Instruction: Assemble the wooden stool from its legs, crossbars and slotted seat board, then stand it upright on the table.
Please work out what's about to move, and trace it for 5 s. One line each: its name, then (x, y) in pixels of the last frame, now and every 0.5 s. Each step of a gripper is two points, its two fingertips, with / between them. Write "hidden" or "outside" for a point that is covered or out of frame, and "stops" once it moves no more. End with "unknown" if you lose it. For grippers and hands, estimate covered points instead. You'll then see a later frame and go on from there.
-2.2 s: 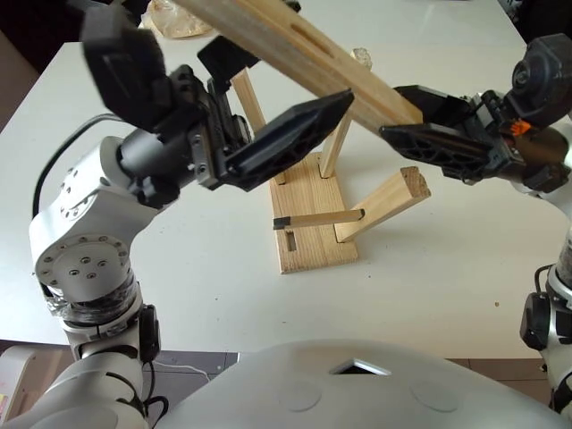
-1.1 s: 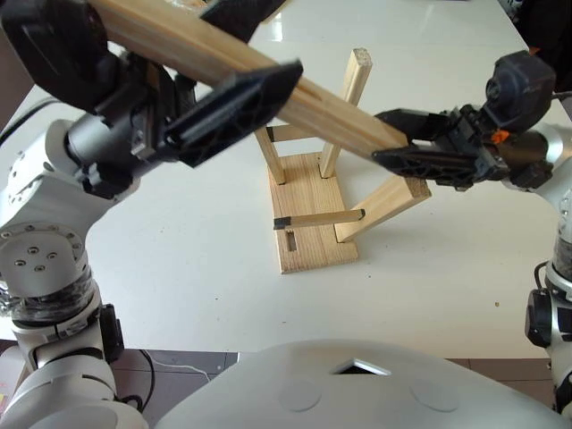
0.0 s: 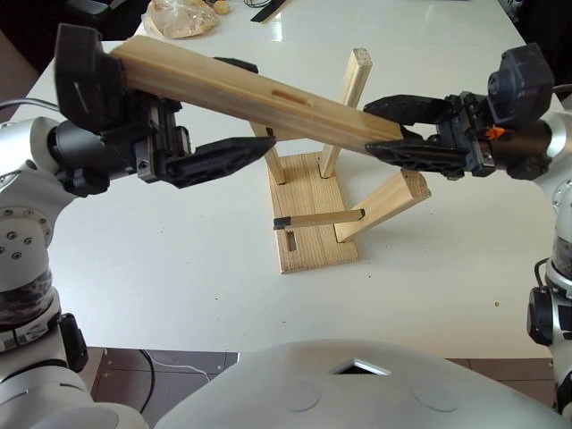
wooden stool leg: (264, 99) (260, 79) (306, 7) (257, 22) (237, 38) (221, 32) (191, 81) (185, 186) (224, 215) (234, 230) (243, 232)
left gripper: (276, 139)/(257, 68) (263, 129)/(243, 45) (189, 0)/(139, 0) (228, 0)/(179, 0) (200, 0)/(159, 0) (179, 0)/(140, 0) (178, 74)/(151, 61) (229, 197)/(219, 168) (260, 224)/(251, 196) (269, 242)/(262, 213) (277, 248)/(272, 218)
right gripper: (365, 147)/(364, 107) (366, 122)/(365, 80) (382, 33)/(380, 0) (355, 55)/(348, 8) (343, 90)/(336, 43) (339, 81)/(337, 30) (369, 45)/(378, 4) (415, 30)/(432, 3) (409, 57)/(419, 13) (396, 78)/(405, 30) (377, 97)/(386, 50)

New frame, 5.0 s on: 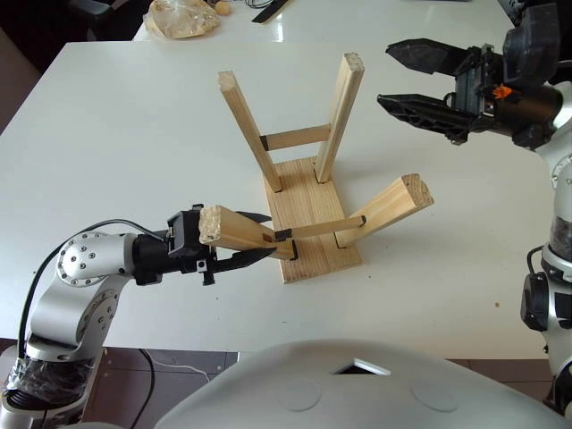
wooden stool leg: (243, 232) (257, 226) (268, 205) (270, 191) (269, 186) (270, 180) (269, 178) (269, 176) (268, 168) (272, 161) (270, 158)
wooden stool assembly: (319, 182) (321, 177) (317, 159) (311, 148) (309, 145) (309, 139) (306, 136) (305, 134) (302, 129) (303, 121) (300, 119)
left gripper: (277, 248)/(272, 218) (289, 242)/(283, 213) (298, 220)/(289, 193) (299, 205)/(289, 180) (297, 200)/(287, 175) (298, 193)/(288, 169) (297, 191)/(286, 167) (296, 189)/(286, 165) (295, 182)/(285, 159) (298, 174)/(288, 151) (296, 171)/(285, 148)
right gripper: (377, 97)/(386, 50) (362, 111)/(372, 60) (332, 83)/(353, 25) (305, 104)/(328, 55) (285, 175)/(302, 146) (272, 148)/(291, 115) (311, 89)/(338, 62) (417, 28)/(450, 18) (357, 110)/(383, 84) (366, 95)/(395, 68) (362, 102)/(389, 76)

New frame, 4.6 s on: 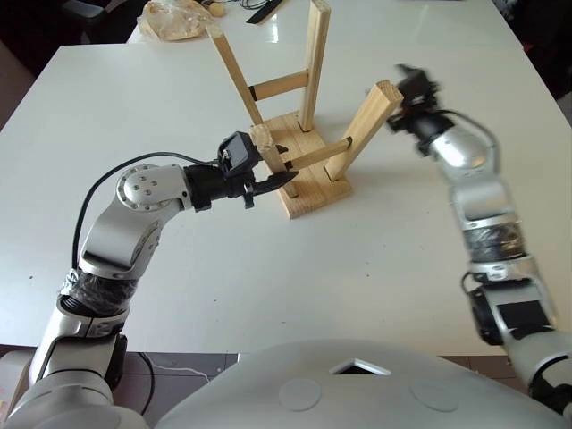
wooden stool leg: (273, 159) (269, 158) (265, 156) (263, 156) (273, 161) (318, 184) (327, 183) (326, 184) (329, 184) (339, 185) (355, 179)
wooden stool assembly: (303, 120) (299, 119) (296, 118) (293, 119) (289, 124) (282, 144) (283, 147) (283, 147) (283, 149) (286, 151) (295, 152)
left gripper: (299, 173)/(289, 149) (295, 171)/(285, 148) (291, 169)/(280, 146) (291, 179)/(273, 147) (302, 200)/(276, 155) (335, 235)/(310, 180) (271, 232)/(248, 187) (212, 202)/(178, 166) (228, 184)/(192, 147) (220, 184)/(184, 151) (224, 194)/(191, 159)
right gripper: (367, 92)/(397, 65) (360, 105)/(387, 78) (353, 117)/(377, 91) (350, 132)/(371, 105) (351, 143)/(370, 116) (357, 133)/(377, 111) (368, 157)/(387, 135) (368, 208)/(379, 184) (363, 222)/(371, 196) (365, 220)/(373, 193) (370, 224)/(377, 196)

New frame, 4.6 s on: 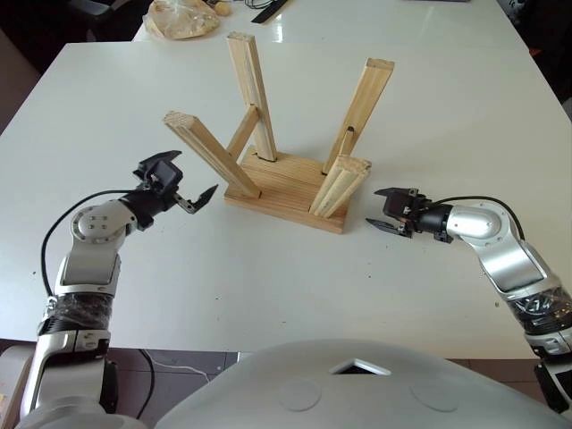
wooden stool leg: (341, 185) (359, 177) (377, 169) (394, 157) (391, 135) (387, 121) (378, 137) (369, 154) stops
wooden stool assembly: (287, 151) (297, 153) (307, 154) (316, 155) (317, 150) (318, 149) (316, 166) (314, 183) stops
left gripper: (218, 184)/(182, 152) (226, 197)/(194, 161) (233, 209)/(205, 169) (241, 220)/(216, 177) (237, 216)/(211, 171) (234, 216)/(206, 168) (230, 231)/(205, 179) (227, 246)/(205, 191) (229, 253)/(205, 206) (246, 267)/(223, 224) (255, 272)/(234, 234)
right gripper: (366, 219)/(374, 192) (371, 225)/(377, 197) (376, 230)/(381, 201) (383, 232)/(387, 202) (391, 224)/(394, 192) (398, 220)/(400, 186) (403, 229)/(404, 192) (408, 239)/(408, 199) (405, 246)/(401, 208) (386, 259)/(392, 221) (373, 265)/(384, 230)

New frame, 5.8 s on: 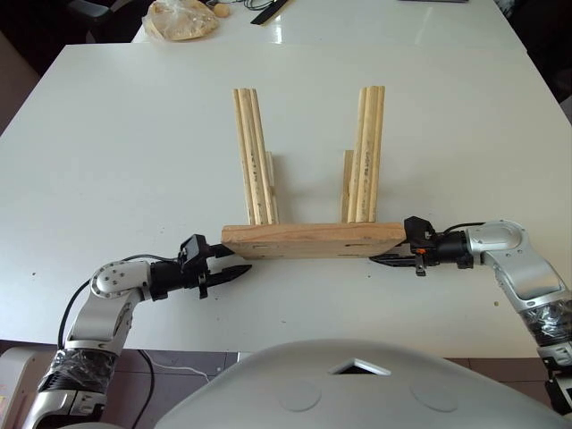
wooden stool leg: (366, 155) (378, 150) (379, 149) (368, 152) (360, 155) (359, 156) (359, 155) (359, 153) (342, 125) (325, 98) (306, 81)
wooden stool assembly: (312, 183) (323, 178) (323, 176) (313, 181) (307, 185) (306, 187) (306, 186) (306, 184) (306, 177) (306, 170) (298, 159)
left gripper: (252, 265)/(240, 248) (253, 254)/(248, 246) (255, 250)/(246, 236) (256, 257)/(246, 238) (261, 266)/(250, 246) (263, 274)/(249, 242) (261, 270)/(249, 245) (258, 265)/(249, 248) (255, 251)/(245, 232) (252, 238)/(241, 216) (238, 216)/(228, 195)
right gripper: (369, 258)/(377, 241) (374, 255)/(382, 239) (373, 255)/(381, 238) (369, 257)/(377, 240) (367, 258)/(375, 241) (367, 258)/(374, 241) (367, 258)/(374, 241) (367, 255)/(374, 239) (393, 254)/(392, 237) (418, 254)/(410, 236) (438, 251)/(424, 232)

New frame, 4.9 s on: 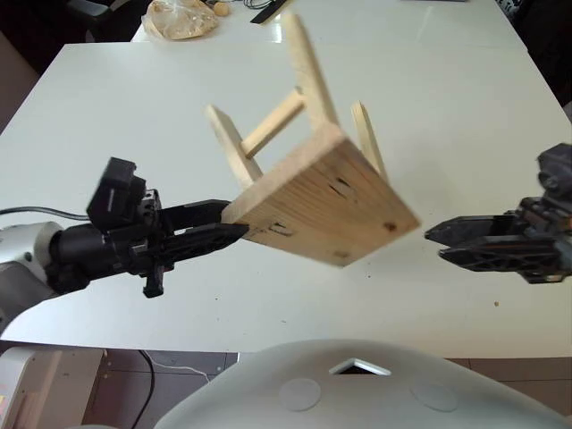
wooden stool leg: (311, 76) (287, 99) (262, 122) (256, 145) (321, 168) (346, 177) stops
wooden stool assembly: (307, 164) (265, 139) (224, 114) (205, 96) (280, 109) (307, 114) stops
left gripper: (249, 227)/(238, 204) (195, 172)/(187, 162) (140, 117)/(137, 121) (113, 75)/(113, 89) (198, 81)/(192, 95) (237, 88)/(222, 100) (237, 109)/(211, 117) (232, 142)/(195, 143) (231, 164)/(186, 161) (231, 158)/(187, 156) (234, 156)/(189, 154)
right gripper: (438, 254)/(425, 235) (436, 240)/(422, 220) (435, 226)/(420, 206) (430, 209)/(415, 189) (410, 184)/(402, 165) (406, 162)/(401, 145) (408, 152)/(408, 139) (407, 149)/(414, 142) (400, 152)/(413, 151) (406, 144)/(417, 144) (418, 143)/(430, 145)

